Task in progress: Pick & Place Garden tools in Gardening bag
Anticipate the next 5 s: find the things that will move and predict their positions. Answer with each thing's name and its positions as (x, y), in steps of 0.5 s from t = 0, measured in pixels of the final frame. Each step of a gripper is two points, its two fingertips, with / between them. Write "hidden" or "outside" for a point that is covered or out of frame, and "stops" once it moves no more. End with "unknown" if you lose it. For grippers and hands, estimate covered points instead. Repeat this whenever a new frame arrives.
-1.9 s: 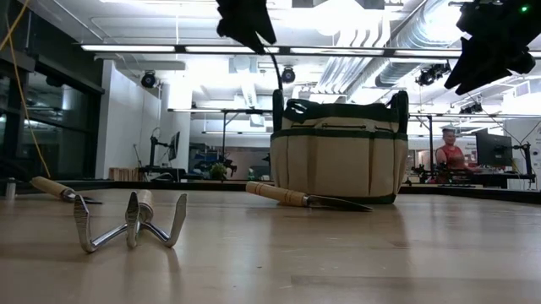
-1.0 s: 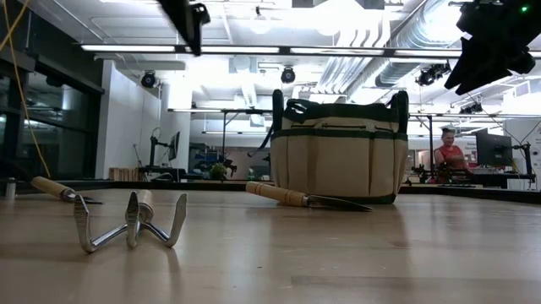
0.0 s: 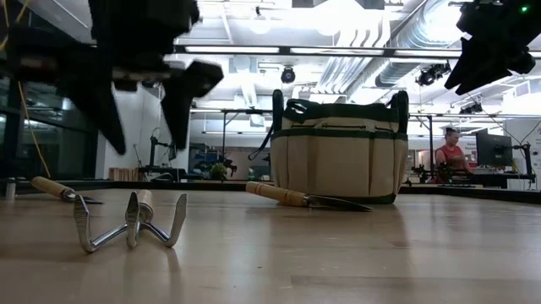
three-pronged hand rake with wooden handle: (134, 220) (134, 220) (159, 218) (190, 202) (220, 165) (260, 114) (300, 66) (325, 40) (328, 40) (332, 40) (333, 40)
robot's left gripper: (178, 154)/(123, 159) (170, 210)/(111, 219) (144, 215)/(127, 217) (132, 211)/(119, 211) (152, 159)/(143, 156) (203, 94)/(200, 87) (254, 78)/(256, 70) (286, 47)/(289, 36) (288, 51)/(292, 41) stops
robot's right gripper: (448, 88)/(458, 93) (448, 90)/(458, 95) (448, 90)/(458, 95) (446, 88)/(455, 94) (429, 60)/(430, 75) (418, 19)/(410, 40) outside outside outside (320, 23)/(310, 17) (311, 38)/(301, 30)

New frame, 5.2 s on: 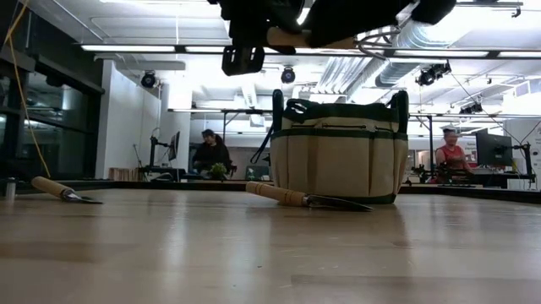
three-pronged hand rake with wooden handle: (334, 40) (332, 32) (339, 37) (377, 51) (409, 27) (421, 7) hidden hidden hidden hidden hidden
robot's left gripper: (290, 51)/(293, 40) (290, 47)/(293, 36) (280, 63)/(285, 37) (259, 58)/(260, 44) outside outside outside outside outside outside outside
robot's right gripper: (310, 46)/(301, 39) (302, 43)/(299, 40) (309, 49)/(307, 48) (342, 63)/(342, 63) outside outside outside outside outside outside outside

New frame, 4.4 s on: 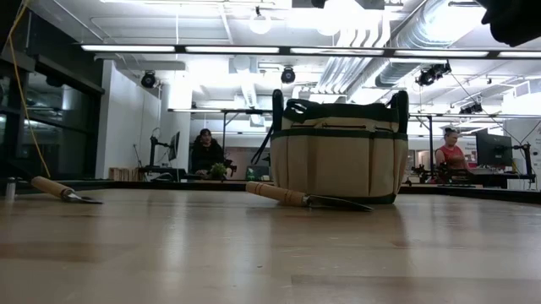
three-pronged hand rake with wooden handle: hidden hidden (383, 2) (379, 6) (374, 10) (374, 10) (373, 11) (367, 21) (359, 36) (355, 47) (353, 65)
robot's left gripper: outside outside outside (381, 15)/(381, 15) (376, 22)/(376, 22) (376, 22)/(376, 22) (375, 25)/(375, 25) (360, 45)/(363, 42) (299, 76)/(300, 76) (272, 88)/(272, 88) (253, 115)/(253, 116)
robot's right gripper: outside outside outside outside outside outside outside outside outside outside (353, 17)/(350, 21)

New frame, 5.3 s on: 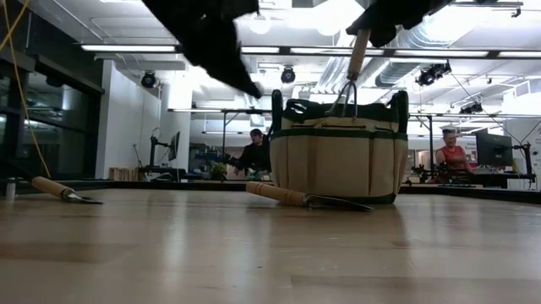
three-pronged hand rake with wooden handle: (353, 75) (348, 100) (343, 123) (332, 135) stops
robot's left gripper: (259, 95)/(258, 93) (241, 84)/(241, 79) (236, 92)/(236, 86) (236, 92)/(236, 86) (236, 92)/(236, 86) (237, 92)/(236, 86) (237, 92)/(236, 86) (237, 92)/(236, 86) (236, 99)/(238, 95) (231, 120)/(234, 119) (238, 134)/(241, 133)
robot's right gripper: (351, 29)/(348, 32) (343, 59)/(340, 62) (337, 84)/(335, 86) (321, 105)/(320, 106) (321, 105)/(320, 106) (321, 102)/(320, 104) (320, 102)/(319, 104) (320, 93)/(318, 99) (349, 64)/(348, 73) (383, 62)/(382, 69) (412, 113)/(412, 114)

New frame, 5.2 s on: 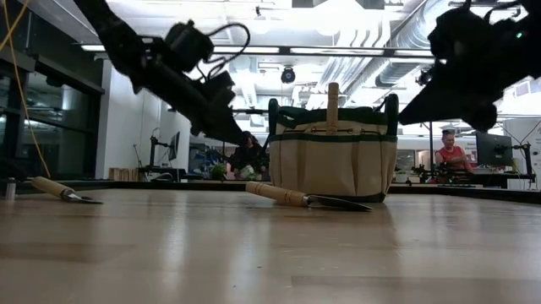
three-pronged hand rake with wooden handle: (332, 133) (333, 133) (333, 133) (344, 135) (356, 135) (358, 136) (358, 136) hidden hidden hidden hidden
robot's left gripper: (245, 142)/(248, 141) (260, 148)/(263, 147) (271, 147)/(274, 146) (272, 156)/(273, 153) (283, 153)/(284, 150) (269, 168)/(271, 167) (261, 152)/(264, 152) (269, 139)/(272, 138) (284, 139)/(287, 139) (287, 154)/(290, 154) (281, 169)/(283, 168)
robot's right gripper: (399, 121)/(399, 121) (374, 161)/(375, 161) (371, 163)/(371, 163) (368, 166)/(368, 166) (363, 172)/(363, 172) (377, 160)/(377, 160) (375, 115)/(375, 115) (338, 117)/(338, 117) (299, 125)/(300, 125) (310, 143)/(310, 143) (317, 144)/(317, 144)

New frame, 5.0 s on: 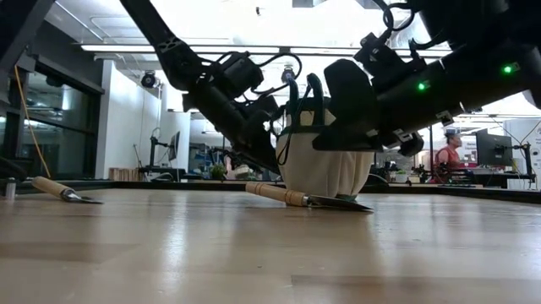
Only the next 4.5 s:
beige and green gardening bag: (325, 147) (330, 147) (339, 147) (343, 147) (343, 147) (342, 147) (342, 147) (342, 147) (356, 146) (371, 145)
robot's left gripper: (281, 169)/(283, 168) (289, 170)/(290, 169) (298, 169)/(299, 168) (294, 175)/(294, 175) (273, 162)/(276, 164) (274, 153)/(277, 153) (288, 134)/(291, 135) (297, 149)/(300, 149) (302, 157)/(304, 157) (305, 166)/(307, 166)
robot's right gripper: (317, 144)/(317, 144) (333, 159)/(333, 159) (363, 150)/(363, 150) (384, 159)/(384, 159) (363, 128)/(363, 128) (335, 152)/(335, 152) (315, 153)/(315, 153) (331, 157)/(331, 157) (347, 160)/(347, 160) (366, 176)/(366, 176)

